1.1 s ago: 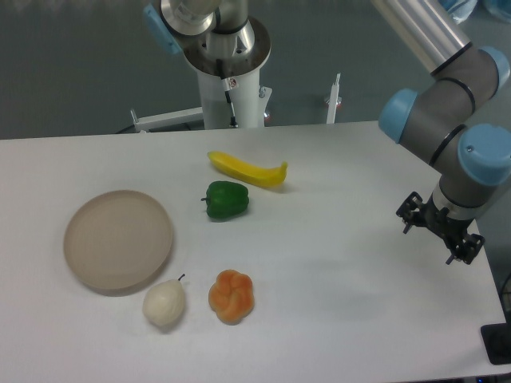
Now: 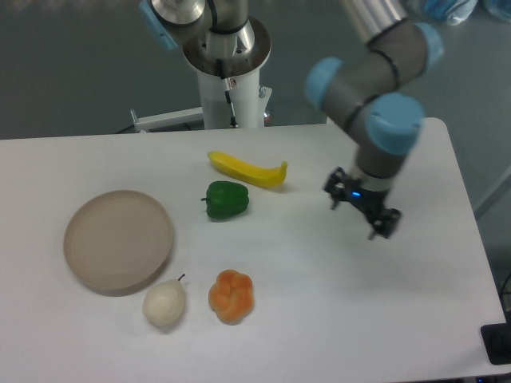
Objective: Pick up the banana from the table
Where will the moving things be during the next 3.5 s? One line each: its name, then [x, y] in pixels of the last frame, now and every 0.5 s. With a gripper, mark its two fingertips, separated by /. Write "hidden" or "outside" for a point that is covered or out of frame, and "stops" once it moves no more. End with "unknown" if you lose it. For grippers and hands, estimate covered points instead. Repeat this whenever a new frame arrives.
yellow banana: [248, 171] [248, 171] [248, 171] [248, 171] [255, 166] [267, 168] [290, 200] [303, 219]
gripper: [376, 234]/[340, 207] [290, 207]/[272, 173] [273, 184]/[261, 150] [277, 194]/[270, 159] [279, 182]/[277, 175] [303, 157]/[301, 151] [317, 181]/[314, 174] [351, 218]/[347, 214]

